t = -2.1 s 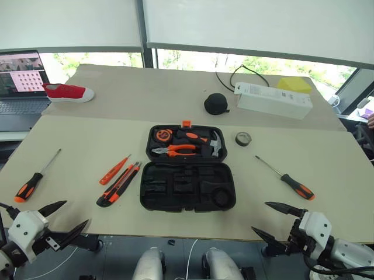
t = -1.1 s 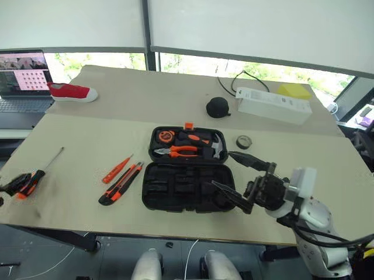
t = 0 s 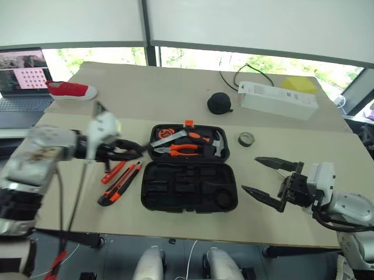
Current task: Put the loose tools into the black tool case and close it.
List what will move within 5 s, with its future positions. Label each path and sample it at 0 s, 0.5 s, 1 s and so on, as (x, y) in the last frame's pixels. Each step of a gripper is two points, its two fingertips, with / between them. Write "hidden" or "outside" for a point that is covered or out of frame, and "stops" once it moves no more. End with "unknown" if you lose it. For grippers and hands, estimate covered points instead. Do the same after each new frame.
black and orange screwdriver: (146, 148) (176, 169) stops
black and orange screwdriver: (290, 181) (290, 181) (290, 181) (290, 181) (290, 181) (290, 181) (291, 181) (277, 177) (207, 165) (197, 176) (202, 175)
left gripper: (142, 148)/(142, 155) (167, 167)/(165, 174) (171, 164)/(169, 171) (178, 165)/(176, 168) (172, 163)/(173, 170) (143, 156)/(150, 181) (142, 168)/(147, 199) (154, 169)/(158, 202) (128, 174)/(139, 200) (125, 178)/(137, 204) (125, 178)/(137, 204)
right gripper: (254, 159)/(241, 186) (259, 163)/(246, 188) (259, 168)/(244, 192) (257, 168)/(243, 192) (269, 173)/(253, 195) (316, 187)/(293, 203) (319, 177)/(300, 193) (287, 176)/(279, 184) (219, 161)/(216, 173) (210, 170)/(209, 179) (214, 169)/(213, 179)

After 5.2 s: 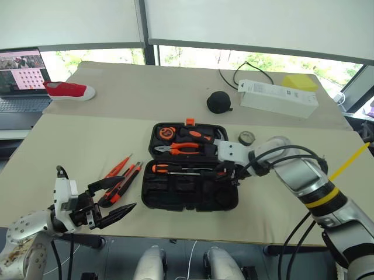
left gripper: (125, 178)/(137, 204) (125, 180)/(136, 205) (124, 179)/(136, 205) (103, 182)/(117, 202) (75, 186)/(94, 199) (48, 190)/(71, 197) (91, 168)/(109, 177) (109, 165)/(119, 172) (109, 168)/(116, 173) (112, 166)/(118, 171) (115, 164)/(121, 169)
right gripper: (215, 169)/(215, 179) (213, 159)/(214, 173) (198, 167)/(198, 173) (212, 168)/(209, 178) (233, 166)/(227, 185) (254, 164)/(246, 191) (238, 146)/(230, 176) (232, 144)/(225, 174) (232, 149)/(226, 179) (231, 152)/(225, 181) (230, 153)/(224, 183)

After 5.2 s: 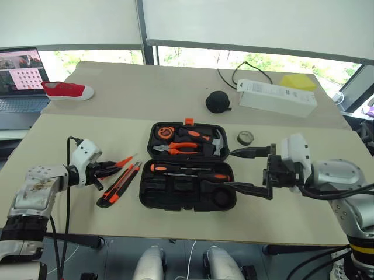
orange voltage tester pen: (117, 167) (159, 180) (170, 180) (166, 180) (170, 181) stops
orange and black utility knife: (120, 185) (120, 185) (120, 185) (120, 185) (120, 185) (120, 185) (121, 184) (122, 184) (122, 184) (120, 183) (157, 191)
left gripper: (117, 163)/(122, 167) (153, 173)/(153, 184) (167, 177)/(167, 184) (164, 178)/(164, 185) (169, 176)/(167, 181) (177, 169)/(169, 176) (169, 172)/(168, 176) (90, 186)/(104, 195) (75, 184)/(93, 197) (117, 178)/(129, 187) (153, 185)/(155, 199)
right gripper: (229, 153)/(223, 183) (242, 165)/(238, 196) (240, 167)/(236, 198) (238, 166)/(234, 197) (237, 168)/(233, 199) (235, 165)/(231, 196) (234, 162)/(229, 192) (253, 170)/(247, 198) (255, 168)/(248, 198) (239, 162)/(233, 195) (242, 168)/(239, 202)

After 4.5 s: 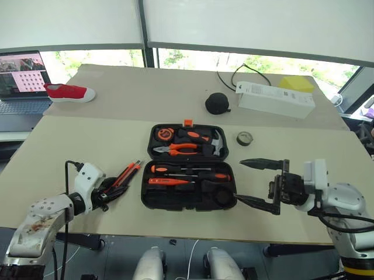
orange and black utility knife: (120, 183) (157, 191) (178, 194) (185, 196) (185, 198) (185, 198) (184, 198) stops
left gripper: (117, 178)/(129, 187) (153, 185)/(155, 199) (172, 188)/(170, 204) (178, 190)/(176, 205) (175, 174)/(176, 191) (187, 192)/(187, 195) (164, 178)/(167, 188) (134, 160)/(141, 179) (120, 150)/(130, 171) (138, 143)/(148, 164) (141, 148)/(152, 170)
right gripper: (239, 162)/(233, 195) (242, 168)/(239, 202) (245, 175)/(243, 209) (248, 178)/(245, 211) (247, 177)/(243, 208) (247, 177)/(241, 207) (271, 182)/(260, 206) (301, 187)/(282, 204) (301, 178)/(281, 190) (259, 139)/(247, 153) (244, 133)/(240, 144)

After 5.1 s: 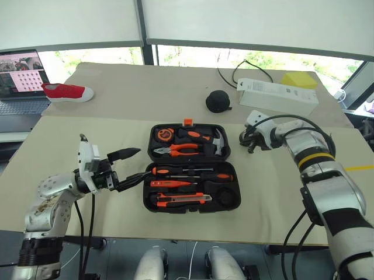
black and orange screwdriver: (179, 170) (179, 170) (179, 170) (179, 170) (179, 170) (179, 176) (178, 186) (178, 186) (178, 186) (179, 182) (179, 175)
black and orange screwdriver: (207, 177) (207, 177) (207, 177) (207, 177) (207, 177) (207, 185) (207, 198) (207, 198) (207, 198) (208, 193) (208, 183)
orange voltage tester pen: (174, 183) (174, 183) (174, 183) (174, 183) (174, 183) (172, 189) (169, 200) (169, 200) (169, 200) (170, 195) (173, 188)
orange and black utility knife: (182, 200) (182, 199) (182, 199) (182, 199) (182, 199) (180, 206) (176, 220) (176, 220) (176, 220) (178, 214) (182, 205)
roll of black tape: (247, 138) (224, 171) (231, 193) (228, 196) (228, 196) (227, 207) (226, 225) (226, 225) (226, 225) (226, 219) (229, 205)
black tool case: (193, 169) (193, 169) (193, 169) (193, 169) (193, 169) (192, 176) (191, 188) (191, 188) (191, 188) (192, 181) (193, 170)
left gripper: (141, 149)/(152, 171) (143, 174)/(145, 206) (146, 180)/(147, 212) (141, 167)/(147, 194) (137, 157)/(141, 168) (147, 161)/(146, 163) (154, 172)/(153, 176) (156, 164)/(155, 168) (158, 156)/(157, 160) (157, 152)/(156, 156) (148, 149)/(148, 155)
right gripper: (243, 134)/(240, 143) (224, 175)/(218, 185) (232, 191)/(226, 204) (226, 192)/(226, 215) (232, 170)/(232, 180) (232, 168)/(231, 171) (232, 183)/(232, 187) (230, 175)/(230, 179) (228, 167)/(228, 171) (232, 163)/(232, 167) (236, 152)/(235, 158)

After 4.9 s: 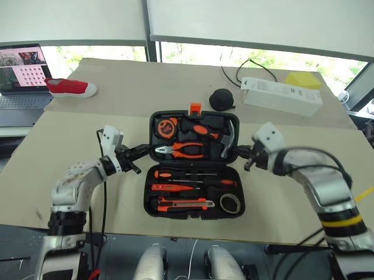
black and orange screwdriver: (180, 174) (174, 181) hidden hidden hidden hidden hidden hidden hidden hidden hidden
roll of black tape: (230, 204) (224, 208) hidden hidden hidden hidden hidden hidden hidden hidden hidden
black tool case: (194, 165) (191, 188) (190, 191) (190, 188) (186, 178) (189, 172) (191, 172) (191, 172) (188, 173) stops
left gripper: (151, 145)/(151, 150) (133, 164)/(138, 174) (130, 166)/(136, 176) (144, 164)/(145, 171) (143, 173)/(142, 178) (159, 170)/(158, 174) (188, 160)/(188, 163) (193, 159)/(193, 161) (191, 161)/(190, 164) stops
right gripper: (234, 148)/(234, 152) (244, 171)/(241, 181) (234, 193)/(231, 202) (221, 204)/(220, 209) (219, 185)/(218, 188) (221, 176)/(221, 179) (222, 185)/(222, 188) (220, 184)/(219, 186) (217, 180)/(217, 182) (215, 185)/(215, 187) (212, 184)/(212, 187)

